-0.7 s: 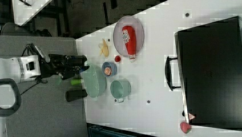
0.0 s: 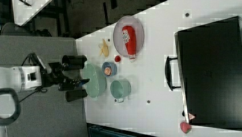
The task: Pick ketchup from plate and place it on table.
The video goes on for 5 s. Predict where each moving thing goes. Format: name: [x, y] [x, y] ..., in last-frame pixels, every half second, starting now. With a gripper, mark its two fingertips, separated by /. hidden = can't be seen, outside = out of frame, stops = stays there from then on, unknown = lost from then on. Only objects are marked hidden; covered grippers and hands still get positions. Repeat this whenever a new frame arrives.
red ketchup bottle: [129, 42] [129, 42] [129, 42] [129, 42] [129, 42] [128, 42] [119, 46] [111, 49] [106, 57] [118, 68] [136, 75]
black robot gripper: [89, 80]/[68, 65] [108, 71]/[94, 62] [122, 60]/[115, 56] [133, 49]/[129, 47] [136, 45]/[132, 44] [136, 42]/[132, 41] [127, 46]/[123, 45] [119, 50]/[114, 48] [114, 60]/[107, 57] [126, 72]/[118, 68] [141, 80]/[132, 74]

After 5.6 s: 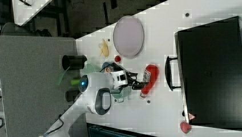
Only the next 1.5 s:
black robot gripper: [148, 84]/[138, 75] [124, 82]/[114, 71] [100, 81]/[89, 68] [86, 80]/[76, 66]

